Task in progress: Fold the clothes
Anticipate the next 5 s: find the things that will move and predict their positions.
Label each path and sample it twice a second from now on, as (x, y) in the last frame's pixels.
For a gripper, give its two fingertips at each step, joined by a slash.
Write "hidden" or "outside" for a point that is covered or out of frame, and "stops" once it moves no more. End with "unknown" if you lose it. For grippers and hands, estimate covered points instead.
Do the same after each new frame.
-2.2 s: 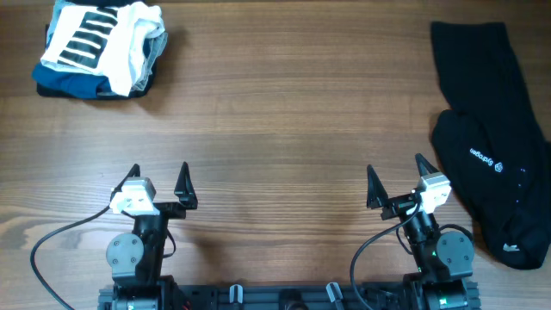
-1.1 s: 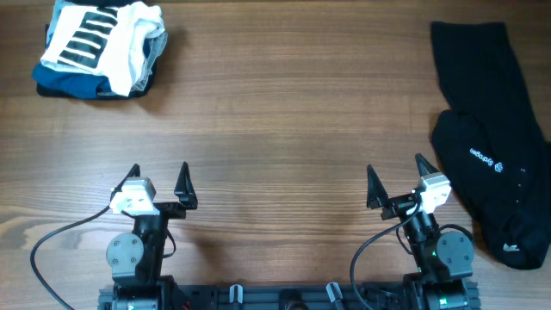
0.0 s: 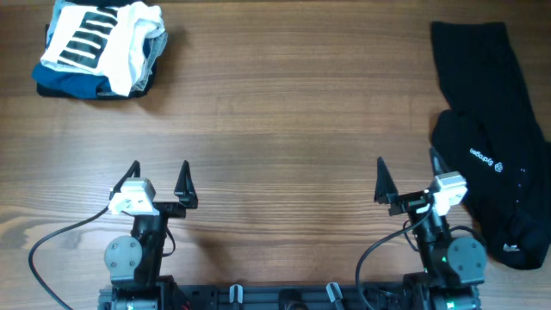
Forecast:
black t-shirt: (494, 145) (494, 145) (494, 145) (494, 145) (493, 144) (443, 141) (379, 137) (383, 135) stops
robot's left gripper: (139, 162)/(184, 162) (127, 143)/(175, 141) (136, 123)/(181, 114) (156, 132)/(195, 123) (157, 132)/(196, 123) (152, 132)/(190, 122) (139, 141)/(176, 126) (138, 138)/(176, 124) stops
robot's right gripper: (383, 159)/(430, 148) (385, 104)/(437, 95) (393, 94)/(436, 99) (431, 120)/(466, 139) (444, 133)/(452, 137) (362, 116)/(362, 116) (353, 117)/(353, 117) (373, 104)/(402, 110) (346, 105)/(363, 104) (349, 114)/(349, 114) (378, 118)/(398, 121)

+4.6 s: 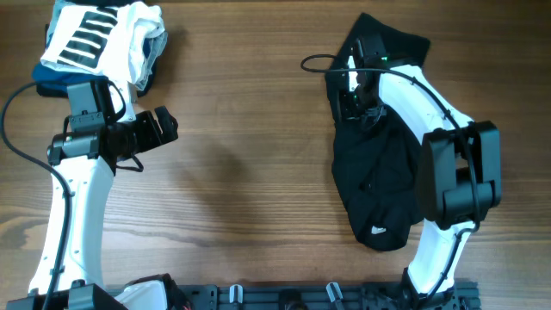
black t-shirt: (385, 133) (385, 133) (396, 134) (406, 134) (411, 134) (411, 134) (410, 134) (384, 118) (362, 105) (385, 117) (389, 118)
robot's left gripper: (137, 137)/(176, 123) (137, 136)/(175, 122) (143, 113)/(181, 102) (229, 71)/(263, 75) (327, 73)/(357, 81) (341, 95)/(370, 110) (378, 87)/(395, 110) (327, 73)/(327, 73) (225, 26)/(225, 26) (223, 51)/(238, 56) (340, 116)/(356, 133)
robot's right gripper: (350, 117)/(350, 117) (376, 125)/(396, 128) (404, 85)/(404, 85) (452, 94)/(452, 94) (452, 99)/(452, 99) (452, 96)/(453, 96) (450, 97)/(451, 97) (449, 80)/(450, 80) (466, 50)/(466, 50) (477, 44)/(478, 44) (468, 45)/(468, 45)

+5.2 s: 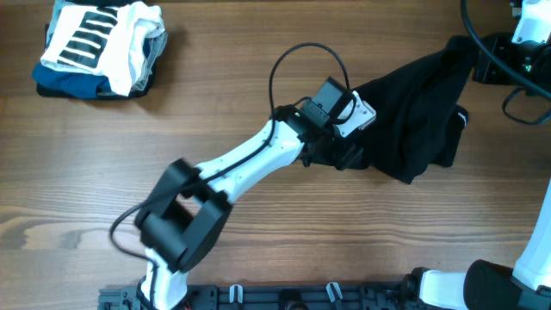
black t-shirt: (389, 118) (390, 116) (344, 116) (321, 115) (319, 115) (319, 115) (319, 115) (319, 115) (321, 109) (317, 108) (315, 108)
robot's left gripper: (344, 136)/(362, 157) (315, 118)/(339, 144) (248, 86)/(279, 99) (249, 94)/(283, 111) (308, 139)/(335, 152) (306, 150)/(330, 161) (318, 161)/(334, 176) (303, 152)/(303, 152) (228, 77)/(229, 77) (221, 70)/(221, 70) (221, 71)/(221, 71)
robot's right gripper: (467, 48)/(467, 48) (466, 50)/(467, 50) (462, 55)/(468, 56) (438, 60)/(456, 62) (436, 59)/(459, 62) (436, 57)/(460, 61) (435, 57)/(460, 61) (435, 58)/(459, 62) (418, 83)/(436, 88) (386, 103)/(406, 112) (378, 101)/(393, 109)

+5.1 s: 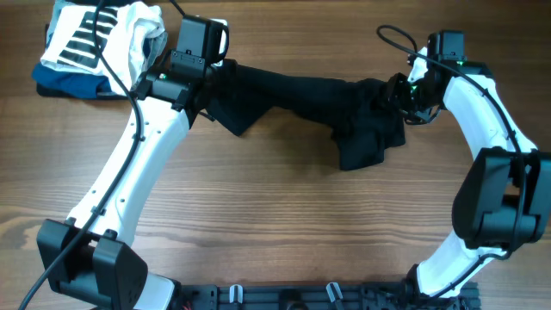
black t-shirt: (315, 108) (317, 104) (317, 79) (320, 121) (324, 168) (342, 129) (319, 96) (314, 96) (316, 115) (316, 118) (316, 121)
robot's left gripper: (221, 71)/(221, 71) (209, 62)/(209, 62) (162, 25)/(163, 25) (122, 10)/(123, 10) (88, 91)/(88, 91) (164, 48)/(165, 48) (189, 3)/(189, 3) (194, 5)/(194, 5) (195, 58)/(195, 58) (180, 78)/(206, 77) (154, 52)/(192, 48)
robot's right gripper: (377, 102)/(392, 110) (414, 79)/(415, 79) (468, 39)/(468, 39) outside outside outside (440, 11)/(441, 11) (417, 20)/(417, 20) (416, 61)/(416, 61) (409, 83)/(430, 90) (390, 59)/(409, 59)

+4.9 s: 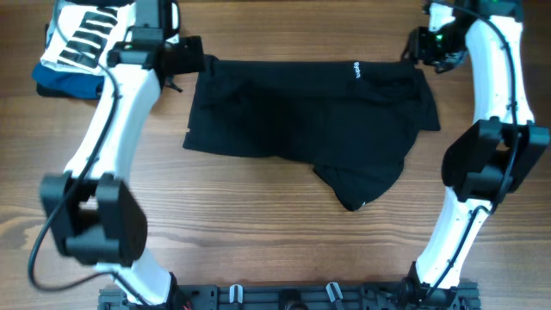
black t-shirt: (316, 121) (316, 121) (316, 121) (316, 121) (316, 121) (308, 119) (300, 117) (296, 117) stops
robot's left gripper: (160, 56)/(197, 52) (126, 68)/(162, 57) (145, 58)/(181, 50) (194, 71)/(225, 69) (203, 90)/(220, 89) (188, 90)/(208, 89) (179, 90)/(198, 89) (169, 90)/(190, 88) (161, 94)/(191, 90) (134, 88)/(180, 82) (148, 144)/(183, 124)
robot's right gripper: (400, 59)/(421, 61) (369, 62)/(385, 60) (375, 101)/(379, 101) (373, 81)/(381, 82) (376, 69)/(386, 70) (375, 69)/(390, 70) (375, 87)/(375, 88) (373, 99)/(373, 99) (372, 98)/(374, 99) (381, 72)/(422, 80) (358, 147)/(389, 158)

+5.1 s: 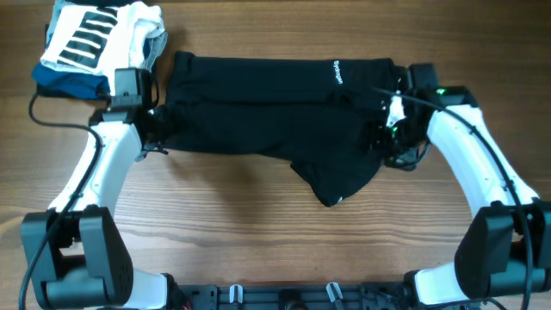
robot's left gripper: (149, 144)/(180, 124) (163, 142)/(173, 134) (168, 138)/(168, 138) (168, 139)/(168, 139) (161, 154)/(161, 153) (158, 143)/(158, 143) (162, 127)/(162, 127) (149, 109)/(170, 94) (158, 116)/(192, 104) (168, 118)/(200, 114) (195, 120)/(196, 120)
robot's right gripper: (355, 154)/(383, 165) (343, 167)/(365, 174) (329, 187)/(353, 192) (334, 201)/(335, 201) (366, 196)/(366, 196) (387, 143)/(388, 143) (378, 100)/(378, 100) (366, 88)/(388, 94) (363, 81)/(401, 89) (363, 86)/(401, 94) (366, 87)/(398, 94)

